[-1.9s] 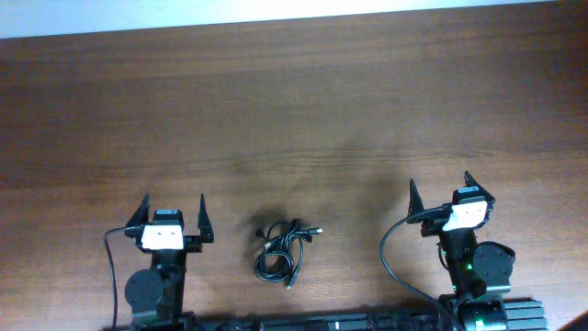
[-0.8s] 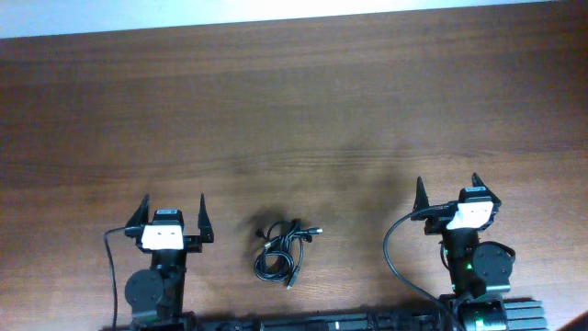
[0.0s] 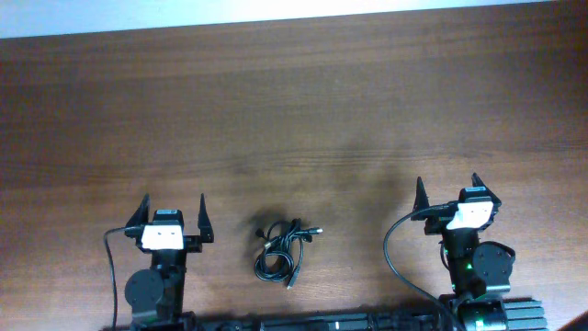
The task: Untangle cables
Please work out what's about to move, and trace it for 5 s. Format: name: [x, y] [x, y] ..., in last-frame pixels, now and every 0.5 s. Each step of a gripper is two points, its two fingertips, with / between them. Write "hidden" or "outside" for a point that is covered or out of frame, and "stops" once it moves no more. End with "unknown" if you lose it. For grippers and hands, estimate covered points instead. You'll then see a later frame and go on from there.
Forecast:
robot's left gripper: [151, 196]/[201, 196] [151, 196]/[201, 196] [151, 196]/[201, 196] [149, 197]/[200, 196] [137, 157]/[190, 157] [162, 113]/[208, 123] [194, 103]/[230, 131] [195, 92]/[231, 123] [186, 99]/[224, 126] [203, 82]/[240, 114] [202, 76]/[240, 108]
robot's right gripper: [420, 179]/[470, 176] [420, 179]/[470, 176] [420, 179]/[470, 176] [420, 179]/[470, 176] [421, 179]/[471, 176] [421, 178]/[471, 176] [421, 178]/[471, 176] [421, 178]/[471, 176] [424, 178]/[474, 176] [414, 183]/[461, 179] [381, 178]/[417, 155]

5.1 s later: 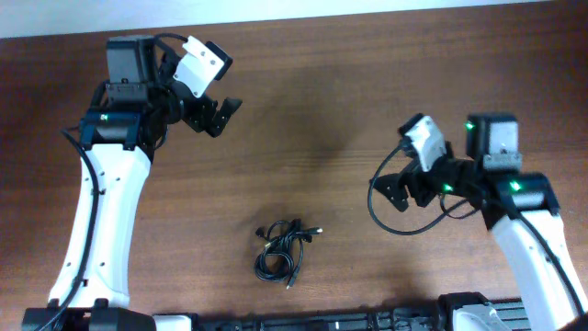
black cable bundle: [284, 251] [284, 251] [284, 251] [282, 253] [288, 183] [288, 130] [289, 128] [288, 117] [286, 101] [283, 85] [287, 84]
robot's left gripper: [202, 71]/[240, 103] [201, 68]/[239, 101] [201, 67]/[239, 100] [202, 67]/[240, 100] [206, 68]/[243, 101] [238, 72]/[270, 110] [267, 80]/[290, 121] [269, 85]/[286, 115] [278, 96]/[278, 96] [255, 64]/[255, 64] [265, 67]/[265, 67]
robot's right gripper: [372, 182]/[401, 153] [327, 225]/[328, 176] [306, 249]/[291, 206] [288, 240]/[284, 233] [299, 169]/[299, 168] [313, 114]/[313, 114] [312, 111]/[312, 111] [312, 111]/[312, 110] [313, 112]/[314, 109] [315, 114]/[315, 113] [316, 117]/[331, 77]

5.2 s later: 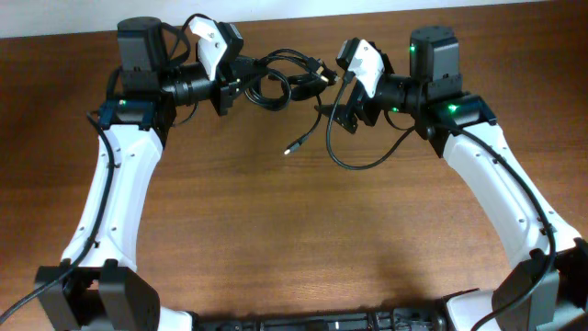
black cable bundle: [288, 85] [294, 93] [290, 81] [296, 63] [298, 38] [301, 28] [304, 22] [308, 27] [301, 41] [307, 39] [315, 39]
robot's left gripper: [265, 67]/[265, 68] [272, 73]/[272, 74] [252, 55]/[253, 56] [206, 59]/[243, 63] [229, 46]/[256, 60] [264, 24]/[279, 59] [290, 12]/[305, 58] [284, 15]/[289, 78] [283, 5]/[293, 64] [294, 21]/[299, 51] [312, 39]/[312, 42]
robot's right gripper: [317, 106]/[336, 62] [326, 87]/[326, 86] [335, 87]/[335, 87] [337, 69]/[337, 69] [337, 44]/[337, 44] [340, 20]/[340, 19] [340, 21]/[340, 21] [351, 33]/[351, 32] [343, 46]/[343, 45] stops

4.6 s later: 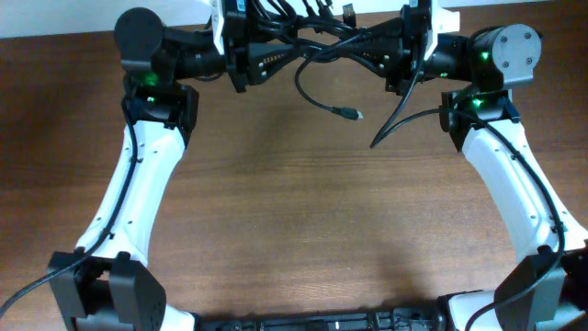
black cable bundle: [309, 39] [316, 39] [307, 32] [300, 26] [304, 27] [312, 31] [313, 31] [307, 25] [302, 15] [301, 15] [302, 26]
robot's left gripper: [299, 27]/[303, 49] [312, 40]/[312, 42] [290, 31]/[291, 33] [289, 24]/[289, 26] [289, 25]/[290, 28] [303, 33]/[303, 35] [302, 33]/[303, 35] [294, 27]/[295, 30] [280, 22]/[281, 24] [275, 11]/[276, 13] [295, 32]/[296, 35]
robot's right gripper: [340, 44]/[340, 44] [340, 45]/[341, 42] [369, 66]/[376, 9] [366, 42]/[398, 12] [346, 47]/outside [347, 41]/[357, 18] [353, 27]/[353, 26] [375, 29]/[378, 25] [374, 59]/[398, 27] [358, 86]/[370, 31] [357, 71]/[373, 14]

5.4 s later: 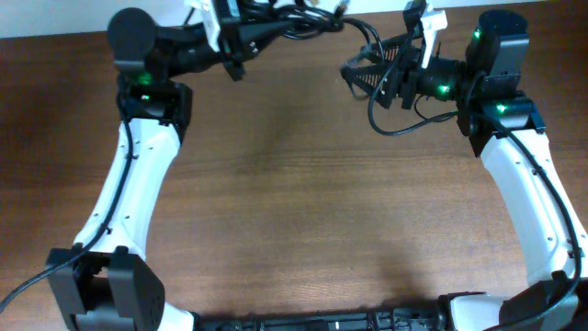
black cable bundle: [307, 20] [288, 20] [322, 49] [331, 54] [330, 53] [330, 52] [331, 53] [332, 54] [352, 46] [364, 40] [362, 39]
robot's left gripper: [289, 18]/[290, 21] [265, 17]/[266, 19] [307, 48]/[307, 51] [327, 58]/[327, 61] [333, 66]/[333, 69] [330, 58]/[330, 61] [325, 50]/[325, 53] [326, 57]/[326, 60] [330, 48]/[331, 75] [295, 19]/[306, 56] [344, 43]/[350, 55]
robot's right gripper: [350, 73]/[362, 53] [356, 48]/[374, 10] [371, 17]/outside [341, 65]/[373, 19] [339, 69]/[375, 19] [341, 64]/[380, 11] [334, 79]/[367, 26] [345, 60]/[346, 58] [346, 61]/[346, 61] [370, 32]/[370, 32] [362, 31]/[362, 31]

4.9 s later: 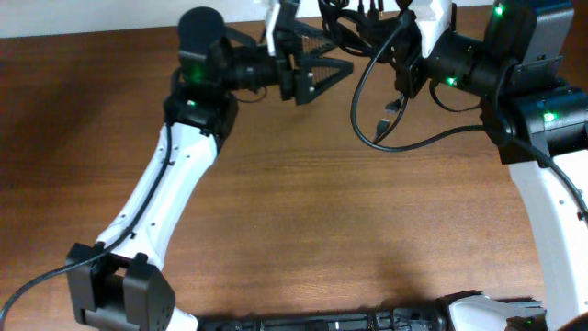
black cable bundle: [362, 39] [361, 39] [350, 54] [346, 70] [344, 87] [342, 103] [345, 105] [344, 97] [330, 66] [336, 49] [339, 51]
robot's left gripper: [340, 42]/[350, 65] [343, 43]/[343, 43] [302, 47]/[302, 47] [218, 7]/[225, 40] [281, 27]/[279, 85] [301, 46]/[296, 82] [330, 66]/[322, 96] [347, 92]/[347, 93] [325, 39]/[325, 40] [341, 22]/[341, 22] [341, 17]/[341, 17]
robot's right gripper: [363, 31]/[363, 31] [362, 31]/[362, 31] [361, 40]/[362, 40] [372, 38]/[372, 38] [373, 36]/[373, 36] [349, 49]/[349, 49] [345, 50]/[345, 50] [345, 50]/[345, 50] [366, 53]/[415, 30] [358, 46]/[383, 38] [366, 43]/[366, 43]

